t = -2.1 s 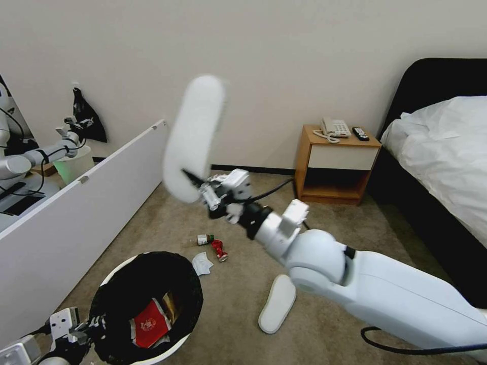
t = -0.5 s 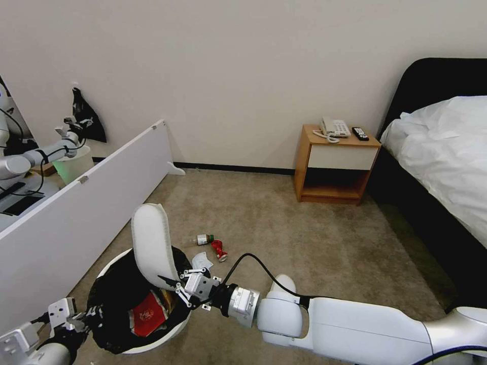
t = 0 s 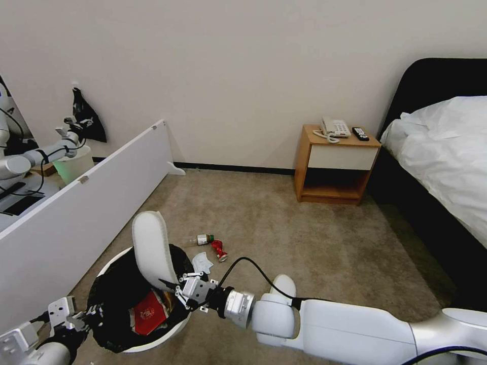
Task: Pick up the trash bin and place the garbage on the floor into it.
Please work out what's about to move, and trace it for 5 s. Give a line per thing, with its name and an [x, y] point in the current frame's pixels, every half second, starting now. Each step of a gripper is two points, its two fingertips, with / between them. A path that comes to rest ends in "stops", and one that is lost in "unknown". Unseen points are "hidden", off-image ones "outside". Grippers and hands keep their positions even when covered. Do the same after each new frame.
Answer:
white trash bin with black liner: [142, 299] [142, 299] [143, 297] [144, 297] [145, 299] [141, 300] [136, 302] [133, 303] [131, 306] [131, 308] [132, 310]
white slipper: [154, 252] [148, 265] [137, 280] [139, 285] [141, 288] [137, 290] [133, 291] [130, 293] [128, 295] [127, 297] [129, 299]
robot's left gripper: [103, 301]/[104, 300] [103, 299]/[104, 298] [104, 299]/[105, 298] [105, 300]/[106, 300] [105, 301]/[106, 301] [104, 303]/[105, 303] [95, 306]/[96, 306] [93, 308]/[94, 307] [88, 310]/[89, 310] [89, 313]/[90, 312] [92, 314]/[93, 314]
robot's right gripper: [163, 277]/[162, 278] [155, 294]/[155, 295] [152, 290]/[145, 303] [160, 274]/[141, 310] [169, 241]/[144, 279] [191, 191]/[158, 224] [308, 121]/[274, 126] [401, 141]/[367, 135] [411, 191]/[376, 182] [366, 269]/[336, 257] [339, 312]/[310, 300]

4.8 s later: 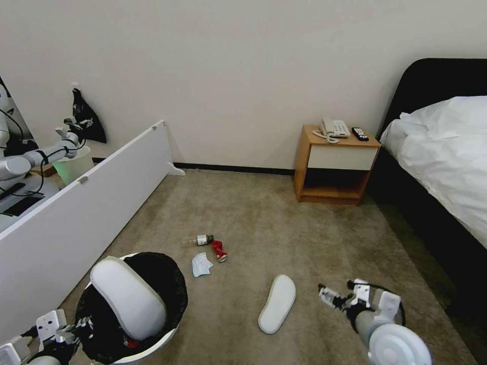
white trash bin with black liner: [132, 309] [133, 311] [135, 310] [135, 310] [137, 311] [139, 310] [140, 310] [141, 309] stops
white slipper: [129, 298] [130, 300] [132, 300] [132, 300] [134, 300] [135, 300] [136, 299] [137, 299] [139, 299] stops
robot's left gripper: [91, 313]/[92, 313] [93, 315]/[94, 314] [95, 315]/[96, 314] [96, 315]/[96, 314] [97, 315]/[98, 314] [99, 314]/[100, 314] [103, 314]/[104, 313] [103, 313]/[104, 313] stops
robot's right gripper: [350, 299]/[320, 287] [321, 317]/[293, 307] [292, 312]/[266, 304] [286, 312]/[261, 304] [285, 307]/[260, 300] [288, 311]/[264, 304] [287, 312]/[263, 306] [287, 310]/[263, 305] [290, 312]/[266, 307] [287, 313]/[266, 309] [281, 312]/[270, 310]

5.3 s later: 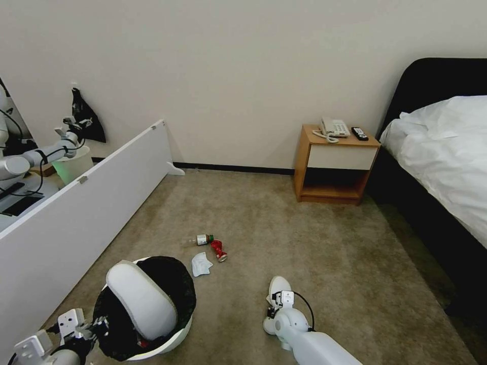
white trash bin with black liner: [145, 309] [146, 308] [147, 307] [148, 305] [152, 303] [155, 301] [154, 300] [154, 300] [157, 300] stops
white slipper: [142, 300] [142, 300] [143, 298] [145, 296] [148, 294] [152, 292] [152, 290] [153, 290] [155, 291] stops
white slipper: [277, 306] [275, 298] [275, 246] [248, 211] [180, 202] [126, 203] [126, 249] [133, 276] [142, 288] [155, 294] [160, 293]
robot's left gripper: [108, 314]/[108, 313] [108, 313]/[109, 312] [108, 311]/[109, 310] [113, 308]/[114, 307] [118, 305]/[119, 305] [117, 303]/[118, 303] [116, 301]/[117, 300] [118, 301]/[119, 301] stops
robot's right gripper: [277, 312]/[275, 312] [278, 301]/[276, 301] [288, 255]/[286, 255] [251, 184]/[249, 184] [185, 169]/[183, 171] [142, 229]/[140, 231] [140, 268]/[138, 271] [149, 286]/[147, 288] [155, 300]/[154, 302] [169, 304]/[168, 307] [176, 300]/[168, 315]

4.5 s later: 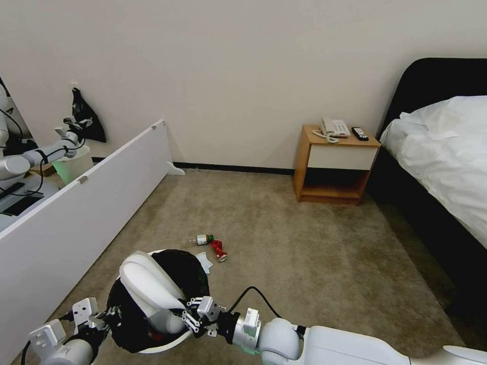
white trash bin with black liner: [158, 302] [159, 303] [159, 303] [160, 303] [159, 302] [157, 302] [152, 302] [149, 300] [149, 306] [149, 310] [150, 311]
white slipper: [156, 294] [154, 295] [152, 295] [153, 295] [152, 294] [150, 294] [145, 295] [141, 292] [141, 297] [141, 300] [142, 301]
white slipper: [155, 294] [160, 293] [169, 296] [172, 297] [170, 299] [168, 299] [164, 298] [161, 296] [161, 302] [161, 306] [162, 306]
crushed red can: [220, 251] [220, 251] [220, 251] [220, 251] [220, 251] [220, 251] [220, 251] [220, 251] [220, 251] [222, 251] [234, 250]
robot's left gripper: [121, 302]/[122, 302] [120, 303]/[121, 302] [121, 302]/[121, 302] [122, 303]/[123, 303] [121, 304]/[122, 303] [118, 304]/[119, 304] [113, 305]/[114, 305] [108, 303]/[109, 303] [109, 310]/[109, 309] stops
robot's right gripper: [169, 304]/[168, 307] [176, 300]/[168, 315] [184, 293]/[167, 325] [184, 292]/[168, 322] [183, 255]/[164, 283] [193, 211]/[171, 235] [240, 153]/[215, 167] [381, 139]/[345, 138] [410, 191]/[366, 192] [405, 212]/[360, 211] [400, 217]/[355, 216]

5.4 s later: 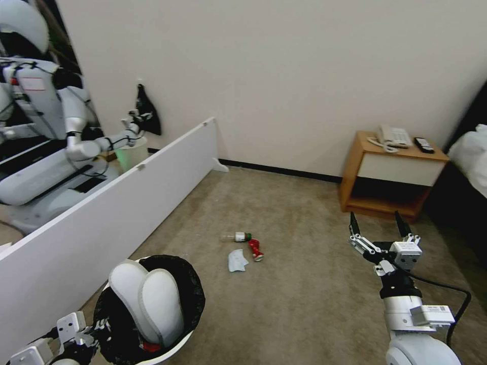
white slipper: [162, 307] [160, 310] [160, 312] [157, 316] [145, 329] [140, 334] stops
crushed red can: [256, 250] [275, 252] [275, 253] [277, 265] [281, 283] [283, 294] [284, 299] stops
robot's right gripper: [397, 216]/[353, 216] [397, 216]/[352, 217] [397, 218]/[353, 220] [398, 220]/[354, 221] [398, 221]/[354, 222] [397, 221]/[353, 223] [396, 220]/[352, 224] [395, 217]/[351, 222] [393, 218]/[350, 222] [355, 246]/[321, 249] [323, 280]/[293, 282]

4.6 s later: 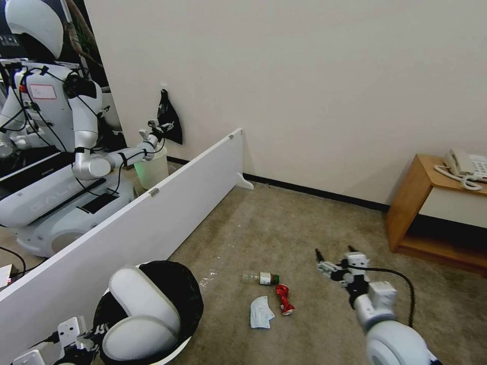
white trash bin with black liner: [148, 317] [150, 317] [152, 316] [153, 317] [151, 320] [151, 321] [151, 322] [153, 322] [154, 322] [156, 320] [158, 315]
white slipper: [145, 306] [146, 306] [148, 306] [149, 306] [148, 309] [148, 311] [148, 312] [150, 313] [151, 313] [153, 311] [155, 305]
white slipper: [139, 338] [140, 337] [143, 337] [144, 337] [142, 340] [142, 342] [143, 343] [145, 343] [147, 343] [148, 341] [149, 336]
crushed red can: [285, 300] [285, 300] [285, 300] [285, 300] [285, 300] [285, 300] [285, 300] [287, 300] [291, 297] [279, 282] [233, 253]
robot's left gripper: [107, 320]/[108, 319] [110, 319]/[111, 318] [114, 318]/[115, 317] [112, 319]/[113, 319] [111, 322]/[112, 322] [111, 324]/[112, 323] [112, 325]/[113, 325] [114, 326]/[115, 326] [116, 326]/[117, 325] [119, 322]/[119, 322] [119, 314]/[119, 314]
robot's right gripper: [348, 250]/[315, 252] [321, 287]/[291, 289] [318, 294]/[290, 298] [310, 290]/[284, 293] [291, 293]/[267, 296] [295, 300]/[272, 304] [290, 300]/[272, 304] [290, 305]/[280, 307] [292, 307]/[286, 309] [303, 278]/[297, 279] [287, 238]/[280, 239]

